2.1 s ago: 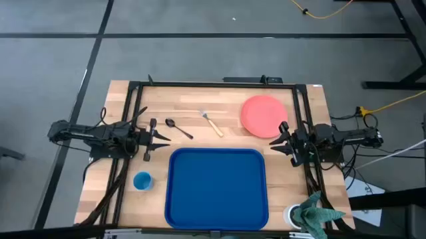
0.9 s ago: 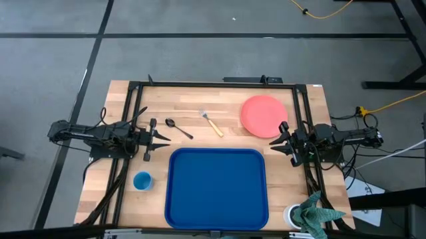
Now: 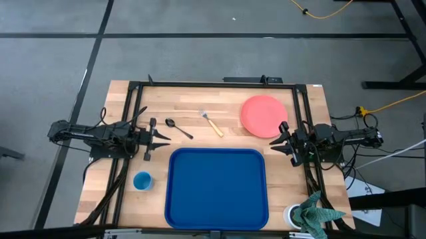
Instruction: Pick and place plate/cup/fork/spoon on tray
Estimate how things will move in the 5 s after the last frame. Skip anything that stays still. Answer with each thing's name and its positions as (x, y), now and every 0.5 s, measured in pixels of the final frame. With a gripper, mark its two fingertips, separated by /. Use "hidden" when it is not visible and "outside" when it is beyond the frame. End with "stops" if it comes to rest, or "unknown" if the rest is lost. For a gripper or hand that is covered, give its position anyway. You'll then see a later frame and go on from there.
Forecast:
robot's left gripper: (171, 141)/(171, 144) (170, 139)/(170, 142) (156, 140)/(154, 145) (164, 162)/(163, 165) (151, 165)/(151, 169) (148, 169)/(148, 173) (145, 172)/(145, 176) (145, 173)/(145, 177) (146, 170)/(146, 174) stops
robot's right gripper: (271, 148)/(269, 144) (273, 144)/(272, 140) (271, 137)/(271, 133) stops

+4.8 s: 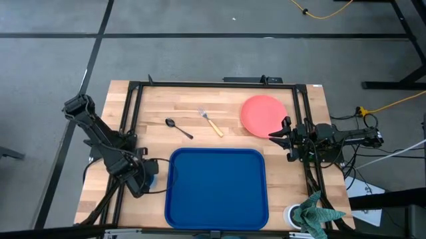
blue cup: (148, 180) hidden hidden (183, 167) stops
robot's left gripper: (152, 168)/(152, 172) (151, 168)/(151, 168) (179, 157)/(179, 157) (183, 160)/(183, 160) (183, 158)/(183, 159) (183, 157)/(183, 158) (184, 156)/(184, 157) (183, 155)/(184, 160) (183, 155)/(184, 161) (180, 150)/(182, 156) (173, 144)/(172, 151)

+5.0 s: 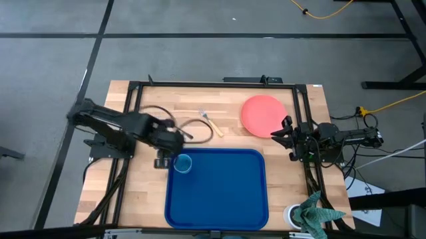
robot's left gripper: (173, 144)/(172, 151) (169, 133)/(168, 140) (170, 129)/(171, 135) (171, 130)/(171, 136) (172, 132)/(173, 138) (172, 133)/(173, 139) stops
robot's right gripper: (272, 138)/(271, 134) (271, 138)/(270, 135) (271, 138)/(270, 135) (271, 138)/(270, 135) (280, 134)/(279, 130) (265, 131)/(265, 127) (262, 135)/(263, 131) (261, 134)/(262, 130) (262, 137)/(263, 134) stops

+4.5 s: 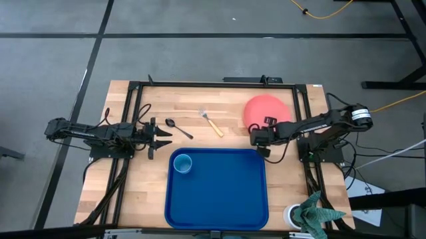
pink plate: (267, 116) (267, 115) (267, 114) (267, 113) (264, 113) (243, 127) (237, 155) (237, 171) (231, 184) (228, 187) (227, 191)
robot's right gripper: (260, 137)/(261, 134) (260, 138)/(261, 134) (260, 138)/(261, 134) (263, 134)/(264, 131) (261, 132)/(261, 132) (245, 141)/(245, 140) (249, 170)/(249, 170) (250, 192)/(250, 192) (241, 210)/(241, 209) (240, 210)/(240, 209) (239, 216)/(239, 214)

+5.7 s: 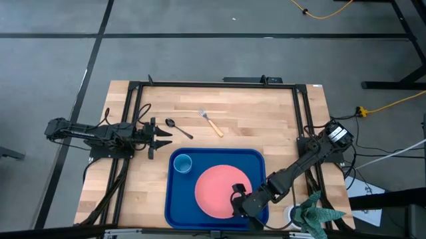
robot's left gripper: (173, 136)/(172, 142) (173, 136)/(172, 142) (173, 136)/(172, 142) (173, 136)/(172, 142) (173, 137)/(172, 143) (172, 138)/(171, 144) (172, 137)/(171, 143) (168, 121)/(170, 126) (161, 116)/(161, 116) (167, 128)/(168, 129) (177, 129)/(177, 129)
robot's right gripper: (234, 217)/(233, 216) (231, 217)/(230, 214) (234, 215)/(232, 212) (228, 212)/(226, 209) (208, 154)/(209, 151) (212, 138)/(212, 136) (223, 144)/(224, 142) (238, 136)/(239, 134) (254, 116)/(256, 114) (261, 112)/(263, 110) (261, 112)/(263, 110)

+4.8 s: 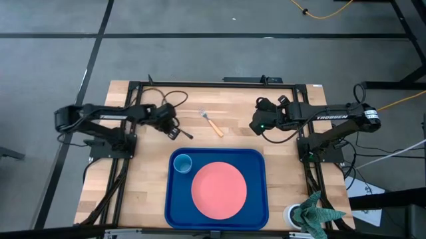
black spoon: (178, 128) (178, 128) (185, 125) (189, 122) (192, 121) (194, 119) stops
robot's left gripper: (173, 129)/(173, 129) (175, 127)/(175, 127) (176, 133)/(176, 133) (198, 125)/(198, 125) (179, 118)/(179, 118) (185, 116)/(185, 116) (198, 116)/(198, 116) (202, 118)/(202, 118) (206, 116)/(206, 116) (204, 115)/(204, 115) (204, 119)/(204, 119)

